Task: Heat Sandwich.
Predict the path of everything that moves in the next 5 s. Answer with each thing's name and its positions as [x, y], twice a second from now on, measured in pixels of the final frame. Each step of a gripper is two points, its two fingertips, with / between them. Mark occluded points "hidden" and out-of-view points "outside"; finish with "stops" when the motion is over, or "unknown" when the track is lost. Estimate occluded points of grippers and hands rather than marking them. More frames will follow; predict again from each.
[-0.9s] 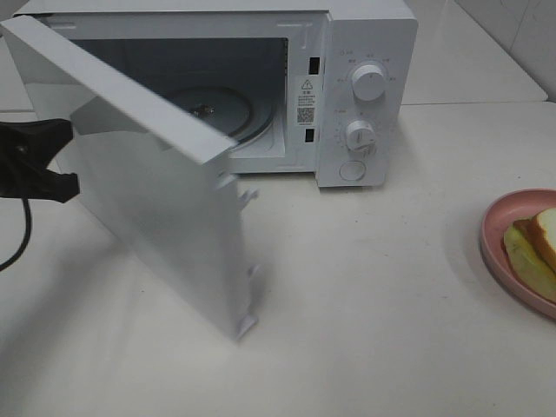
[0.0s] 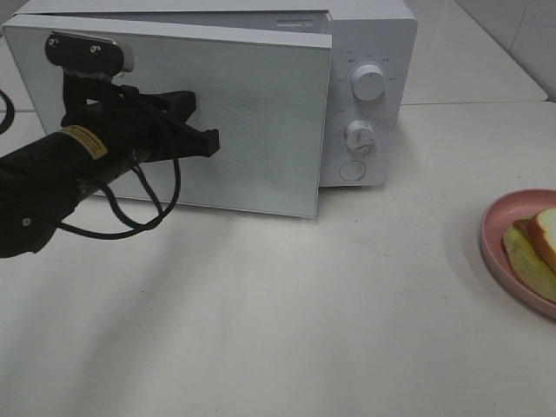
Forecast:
microwave door: [178, 117] [178, 112] [177, 107] [177, 102] stops
black robot gripper: [193, 102]/[216, 142] [223, 98]/[251, 135] [253, 94]/[285, 128] [282, 90]/[320, 122] [253, 96]/[291, 127] [232, 124]/[261, 148] [203, 182]/[219, 202] [109, 223]/[132, 259] [24, 236]/[51, 285] outside outside

